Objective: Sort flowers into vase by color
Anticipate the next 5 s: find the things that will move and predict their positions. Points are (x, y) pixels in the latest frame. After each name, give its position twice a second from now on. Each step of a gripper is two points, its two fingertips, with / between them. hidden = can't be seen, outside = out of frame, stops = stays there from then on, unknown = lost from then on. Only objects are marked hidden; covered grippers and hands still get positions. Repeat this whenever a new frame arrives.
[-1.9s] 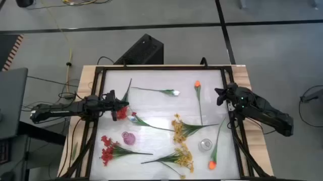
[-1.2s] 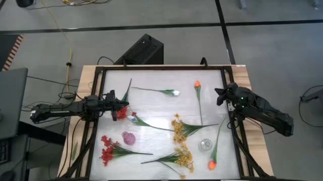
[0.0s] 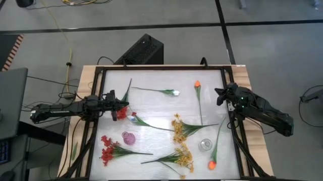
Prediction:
robot's left gripper: (129, 104)/(129, 104) (129, 102)/(129, 102) (129, 104)/(129, 104) (126, 102)/(126, 102) (131, 103)/(131, 103) (136, 100)/(136, 100) (126, 100)/(126, 101) (126, 106)/(126, 106) stops
robot's right gripper: (215, 89)/(216, 89) (215, 89)/(216, 89) (215, 82)/(215, 82) (215, 73)/(215, 74) (193, 100)/(193, 100) (171, 101)/(171, 100) (152, 107)/(152, 107) (142, 133)/(142, 133) (143, 155)/(143, 154) (135, 157)/(135, 154) (136, 155)/(137, 150)

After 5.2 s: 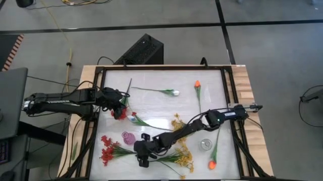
red flower bunch: (120, 151) (120, 153) (125, 156) (118, 142) (111, 121) (107, 118) (102, 115) (102, 116) (102, 122) (103, 136) (110, 139)
robot's right gripper: (138, 158)/(138, 152) (142, 157)/(142, 156) (148, 149)/(148, 148) (140, 134)/(140, 134) (132, 126)/(132, 125) (117, 126)/(116, 125) (115, 130)/(115, 129) (117, 130)/(117, 129) (117, 131)/(116, 130) (118, 136)/(117, 133) (120, 134)/(118, 131)

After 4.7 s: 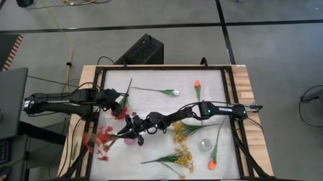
red flower bunch: (104, 141) (113, 139) (117, 138) stops
red flower bunch: (122, 105) (122, 105) (122, 105) (122, 105) (122, 105) (123, 102) (124, 98) (126, 93) (126, 95) (126, 98) (126, 100)
robot's left gripper: (121, 106)/(121, 107) (121, 106)/(121, 106) (121, 105)/(121, 106) (120, 99)/(121, 99) (125, 95)/(127, 96) (126, 94)/(132, 96) (130, 97)/(131, 97) (133, 81)/(133, 81) (133, 85)/(133, 85) (135, 86)/(135, 86) (136, 88)/(136, 89)
robot's right gripper: (119, 136)/(117, 133) (124, 133)/(121, 131) (141, 116)/(139, 113) (144, 105)/(143, 101) (150, 95)/(149, 92) (149, 96)/(148, 93) (157, 101)/(156, 98) (152, 95)/(150, 91) (137, 84)/(135, 81) (140, 82)/(138, 78) (138, 83)/(137, 81)

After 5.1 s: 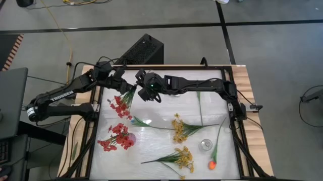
red flower bunch: (126, 100) (133, 112) (139, 108) (144, 103) (140, 107) (136, 111) (134, 112) (131, 114) (135, 114) (137, 113) (137, 113)
robot's left gripper: (136, 88)/(136, 88) (128, 75)/(130, 77) (120, 82)/(123, 85) (125, 94)/(128, 97) (128, 100)/(129, 104) stops
robot's right gripper: (137, 83)/(137, 83) (150, 106)/(150, 106) (143, 96)/(143, 96) (139, 113)/(139, 113) (128, 118)/(128, 118) (128, 122)/(128, 121) (128, 124)/(128, 123) (125, 126)/(125, 125) (125, 129)/(125, 126) (125, 134)/(124, 126) (132, 132)/(130, 124)

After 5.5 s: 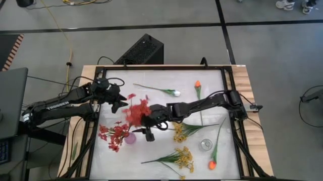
red flower bunch: (137, 115) (140, 114) (142, 112) (143, 113) (144, 113) (144, 112) (141, 108) (141, 98) (144, 101) (146, 104) (146, 104)
robot's left gripper: (127, 100)/(128, 104) (127, 100)/(128, 104) (132, 105)/(130, 109) (135, 106)/(133, 110) (132, 101)/(133, 103) (131, 103)/(131, 106) (130, 104)/(130, 107) (129, 105)/(129, 107) (130, 102)/(130, 104) stops
robot's right gripper: (132, 132)/(131, 125) (133, 133)/(132, 127) (133, 131)/(132, 126) (137, 128)/(137, 122) (146, 124)/(150, 122) (141, 121)/(145, 121) (144, 118)/(144, 117) (145, 99)/(145, 99) (150, 105)/(154, 103) (148, 112)/(155, 110) (150, 111)/(150, 111)

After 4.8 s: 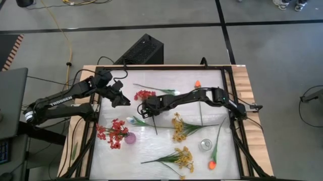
red flower bunch: (148, 106) (145, 94) (144, 81) (141, 87) (139, 100) (137, 104) (134, 110) (131, 117) (129, 121) (129, 124) (129, 125)
robot's right gripper: (150, 113)/(153, 112) (148, 101)/(149, 101) (139, 87)/(140, 87) (139, 99)/(139, 98) (135, 110)/(135, 109) (130, 115)/(130, 114) (130, 118)/(130, 117) (129, 121)/(129, 121) (128, 127)/(128, 126) (128, 129)/(128, 123) (145, 129)/(145, 121)

